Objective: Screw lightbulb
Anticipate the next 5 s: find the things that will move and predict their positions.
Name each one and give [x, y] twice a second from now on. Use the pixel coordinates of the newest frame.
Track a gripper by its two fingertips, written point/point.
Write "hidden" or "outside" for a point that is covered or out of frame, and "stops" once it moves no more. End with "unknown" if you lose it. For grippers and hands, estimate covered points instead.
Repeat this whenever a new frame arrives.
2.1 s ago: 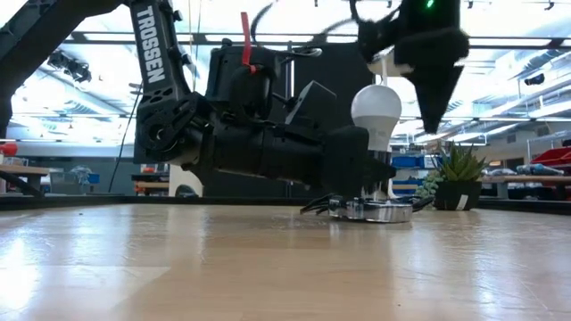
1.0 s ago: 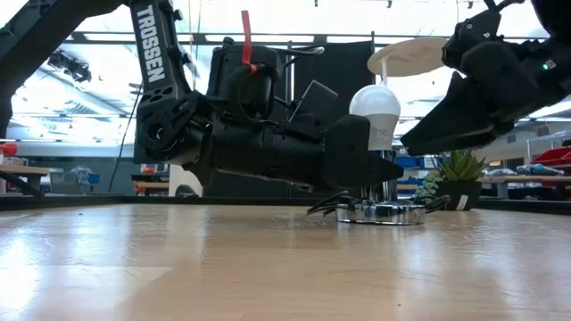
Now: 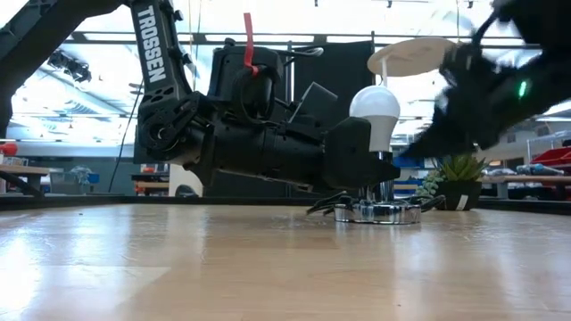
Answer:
white light bulb: [375, 121] [375, 121] [371, 122] [372, 122] [373, 123] [371, 123] [368, 123] [352, 136] hidden hidden hidden
robot's left gripper: [377, 192]/[392, 193] [378, 191]/[393, 191] [376, 191]/[392, 191] [376, 191]/[392, 191] [375, 191]/[391, 190] [374, 191]/[390, 190] [374, 191]/[390, 190] [372, 191]/[388, 190] [371, 193]/[388, 192] [370, 203]/[395, 203] [363, 169]/[389, 171]
robot's right gripper: [400, 159]/[415, 159] [381, 138]/[388, 145] [400, 148]/[416, 149] [389, 125]/[393, 136] [366, 144]/[374, 149] [388, 147]/[401, 146] [382, 130]/[388, 137] [380, 149]/[394, 150] [391, 147]/[408, 153] [372, 149]/[397, 165] [369, 143]/[393, 154]

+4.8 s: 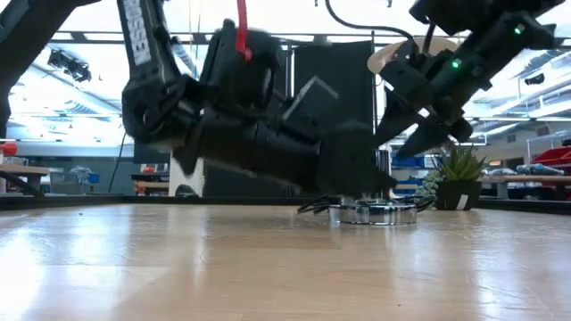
white light bulb: hidden [360, 192] [360, 192] [360, 192] [359, 192] [357, 192] [377, 185] [411, 172] [446, 159] [481, 182] [486, 197]
robot's left gripper: [368, 190]/[394, 192] [346, 164]/[367, 164] [347, 99]/[366, 87] [275, 112]/[287, 108] [256, 109]/[267, 108] [256, 110]/[266, 109] [256, 111]/[266, 110] [257, 118]/[265, 114] [256, 108]/[264, 100] [223, 93]/[224, 82] [182, 137]/[168, 123]
robot's right gripper: [372, 147]/[397, 159] [372, 151]/[398, 165] [373, 161]/[401, 175] [355, 171]/[387, 178] [351, 201]/[385, 203] [361, 202]/[378, 202] [344, 186]/[354, 186] [375, 148]/[382, 148] [446, 142]/[452, 147] [503, 183]/[507, 189] [513, 209]/[514, 215]

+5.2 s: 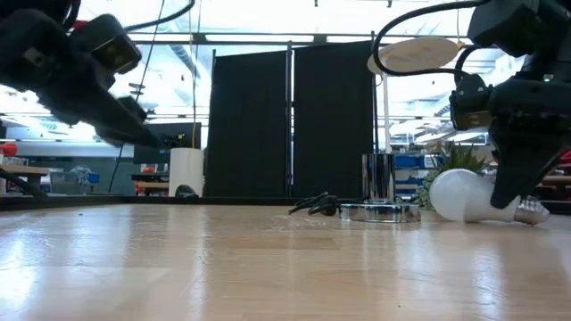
white light bulb: [482, 199] [480, 198] [479, 198] [482, 199] [542, 199] hidden hidden hidden hidden hidden [567, 198]
robot's left gripper: [165, 152]/[149, 140] [105, 164]/[104, 164] [83, 170]/[83, 169] [79, 184]/[78, 183] [80, 180]/[79, 180] [96, 70]/[95, 69] [96, 77]/[94, 76] [96, 77]/[95, 76] [96, 71]/[95, 70] [69, 120]/[68, 119] [74, 76]/[73, 76]
robot's right gripper: [499, 207]/[501, 212] [492, 203]/[490, 207] [489, 199]/[486, 203] [483, 159]/[476, 170] [493, 137]/[476, 148] [468, 90]/[444, 109] [487, 113]/[463, 127] [493, 126]/[471, 138] [493, 126]/[472, 138] [503, 159]/[481, 165] [510, 155]/[488, 162]

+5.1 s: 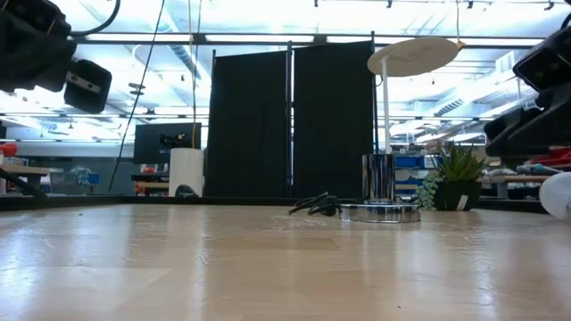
white light bulb: [567, 198] [552, 198] [537, 199] [507, 198] [487, 198] [488, 199] [502, 198] [512, 198] [520, 199] [520, 199] [499, 198]
robot's left gripper: [74, 66]/[73, 65] [74, 57]/[73, 56] [74, 57]/[73, 57] [77, 54]/[76, 54] stops
robot's right gripper: [508, 145]/[486, 152] [515, 153]/[493, 159] [485, 95]/[469, 108] [481, 78]/[466, 93] stops

